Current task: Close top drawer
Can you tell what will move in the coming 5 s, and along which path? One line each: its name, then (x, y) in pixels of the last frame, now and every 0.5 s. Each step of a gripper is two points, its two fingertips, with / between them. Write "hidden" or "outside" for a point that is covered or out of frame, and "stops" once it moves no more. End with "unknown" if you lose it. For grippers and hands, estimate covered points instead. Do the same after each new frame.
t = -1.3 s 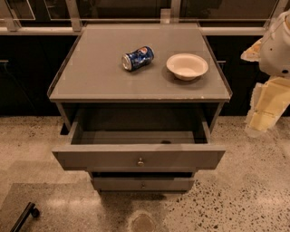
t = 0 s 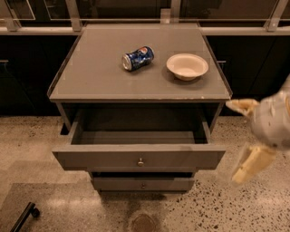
gray drawer with metal knob: (140, 140) (140, 140) (140, 140) (140, 140) (140, 140) (140, 140) (140, 139) (140, 138) (140, 136) (140, 133) (139, 129)
robot gripper: (226, 104)/(235, 182) (207, 148)/(205, 210) (193, 178)/(187, 220) (187, 190)/(186, 205) (184, 195)/(185, 198) (186, 184)/(187, 186) (188, 175)/(189, 178) (190, 170)/(191, 172) (190, 164)/(191, 166) (186, 154)/(187, 156) (182, 144)/(183, 147)

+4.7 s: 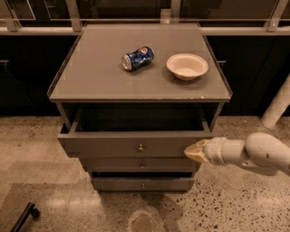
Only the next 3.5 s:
gray drawer with metal knob: (140, 131) (139, 128) (140, 126) stops
robot gripper: (184, 150)/(185, 153) (180, 141)/(181, 144) (182, 137)/(183, 140) (178, 134)/(179, 137) (177, 135)/(178, 138) (181, 149)/(182, 151) (185, 162)/(186, 164) (188, 170)/(189, 173)

